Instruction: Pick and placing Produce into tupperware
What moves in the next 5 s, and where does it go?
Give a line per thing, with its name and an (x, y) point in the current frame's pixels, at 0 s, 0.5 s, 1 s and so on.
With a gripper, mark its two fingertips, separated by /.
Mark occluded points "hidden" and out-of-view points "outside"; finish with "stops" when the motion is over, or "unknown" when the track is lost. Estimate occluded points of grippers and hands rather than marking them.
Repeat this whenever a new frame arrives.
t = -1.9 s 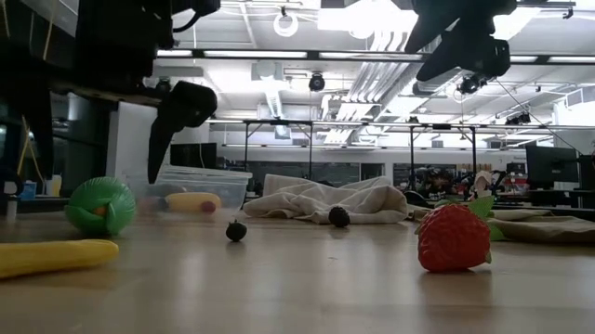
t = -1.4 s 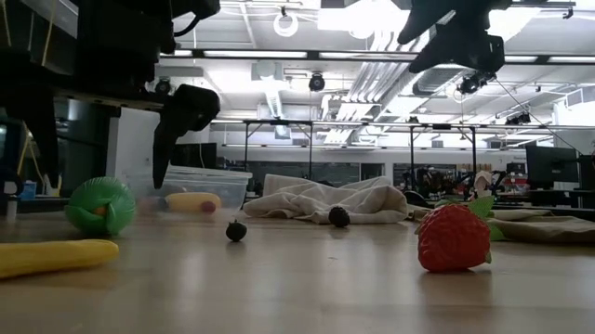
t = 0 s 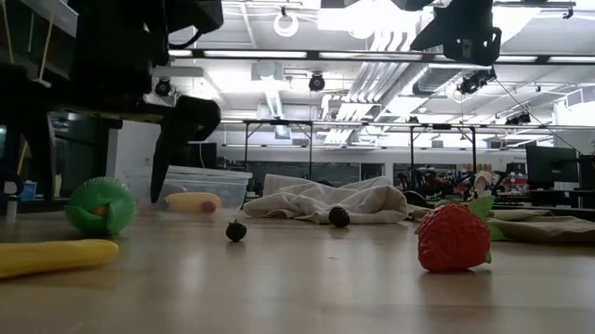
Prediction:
green toy cabbage: (100, 206) (100, 206) (101, 206) (116, 193) (151, 159) (185, 126) (212, 114) (214, 121) (207, 131) (203, 140) (199, 149)
robot's left gripper: (162, 214)/(66, 219) (160, 226)/(68, 232) (144, 227)/(84, 230) (144, 227)/(86, 230) (186, 169)/(136, 169) (202, 142)/(163, 141) (232, 121)/(215, 117) (216, 133)/(213, 130) (205, 136)/(209, 129) (182, 162)/(185, 155) (190, 164)/(194, 158)
robot's right gripper: (409, 15)/(414, 49) (411, 20)/(416, 53) (411, 23)/(416, 55) (412, 25)/(417, 57) (411, 27)/(416, 58) (411, 27)/(415, 58) (411, 27)/(415, 57) (411, 26)/(415, 57) (408, 29)/(412, 58) stops

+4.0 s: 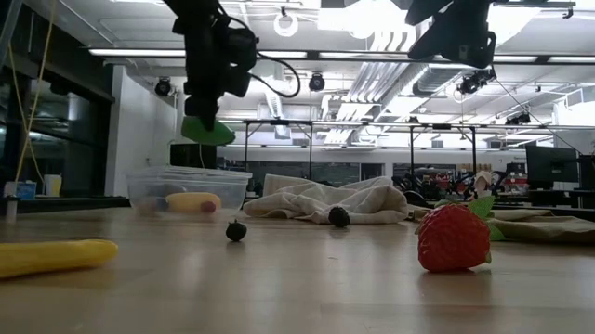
green toy cabbage: (207, 131) (203, 140) (199, 149) (194, 158) (197, 173) (199, 188) (203, 192) stops
dark blue toy berry: (161, 204) (161, 204) (161, 204) (161, 204) (169, 205) (178, 206) stops
robot's left gripper: (205, 136)/(209, 129) (182, 162)/(185, 155) (190, 164)/(194, 158) (194, 164)/(197, 159) (193, 165)/(198, 158) (186, 155)/(191, 145) (185, 72)/(188, 50) (143, 31)/outside (122, 12)/outside (111, 16)/outside (101, 18)/outside
robot's right gripper: (408, 29)/(412, 58) (405, 31)/(409, 60) (404, 31)/(409, 60) (403, 31)/(408, 60) (403, 31)/(408, 60) (398, 34)/(405, 61) (370, 13)/(380, 43) outside/(399, 17) (513, 41)/(497, 74) (476, 142)/(462, 153) (485, 139)/(464, 148)

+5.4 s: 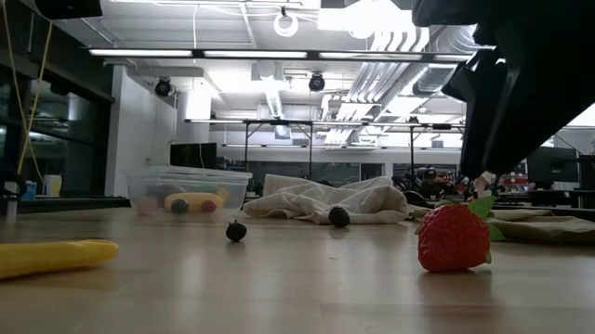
red toy strawberry: (456, 237) (456, 237) (456, 237) (456, 237) (456, 236) (450, 233) (410, 207) (306, 121) (215, 31) (206, 7) (211, 2)
robot's left gripper: (100, 19)/outside (101, 18)/outside (101, 18)/outside (101, 18)/outside (101, 15)/outside (101, 15)/outside (94, 11)/outside (94, 7)/outside (93, 7)/outside outside outside
robot's right gripper: (490, 175)/(469, 178) (499, 189)/(472, 195) (507, 252)/(480, 246) (486, 247)/(471, 243) (476, 243)/(468, 241) (470, 241)/(470, 241) (445, 216)/(445, 216) (315, 121)/(315, 121) (231, 31)/(231, 31) (230, 18)/(230, 18) (232, 9)/(232, 9)

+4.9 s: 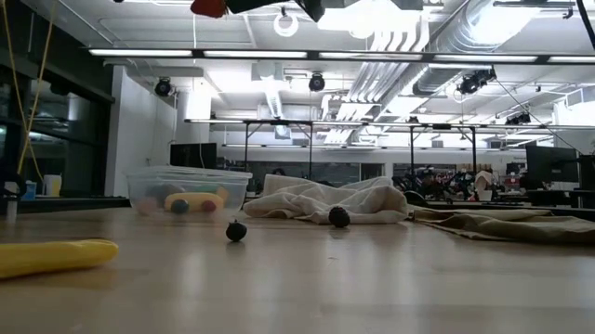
robot's left gripper: outside outside outside (204, 10)/outside outside (207, 7)/outside (194, 1)/outside outside outside outside outside
robot's right gripper: (233, 12)/(233, 12) (231, 7)/(231, 7) (228, 3)/(228, 3) outside outside outside (232, 2)/(232, 2) outside outside outside outside

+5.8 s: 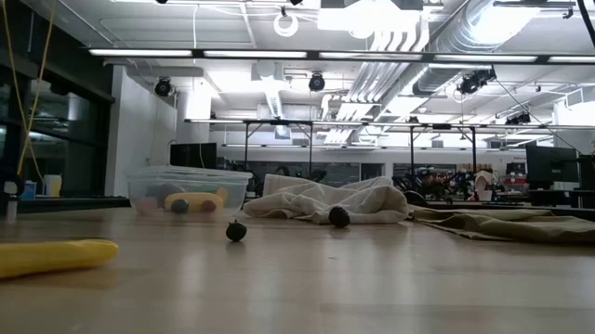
red toy strawberry: hidden hidden hidden (200, 47) (192, 99) (189, 132) (187, 166) (187, 185) stops
robot's left gripper: outside outside (203, 9)/outside (211, 59)/(213, 51) (199, 111)/(202, 105) (192, 161)/(196, 157) (192, 168)/(196, 163) (190, 169)/(196, 160) (192, 143)/(195, 133) (178, 61)/(180, 46) outside
robot's right gripper: outside outside (257, 21)/(266, 37) (304, 71)/(310, 83) (338, 104)/(347, 119) (344, 104)/(354, 121) (345, 104)/(354, 121) (347, 106)/(356, 123) (347, 106)/(355, 122) (328, 50)/(338, 65) (362, 90)/(370, 108)

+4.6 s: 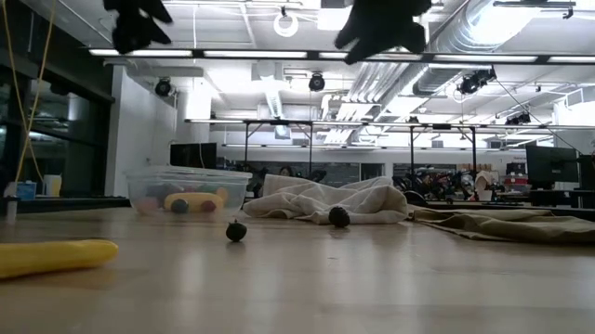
robot's left gripper: (169, 43)/(170, 25) outside outside outside outside outside outside outside outside stops
robot's right gripper: (337, 51)/(346, 65) (363, 94)/(372, 113) (365, 128)/(378, 139) (344, 160)/(361, 169) (336, 170)/(360, 182) (340, 195)/(364, 205) (310, 175)/(335, 187) (305, 167)/(327, 173) (326, 191)/(351, 194) (325, 191)/(350, 194) (331, 217)/(357, 218)

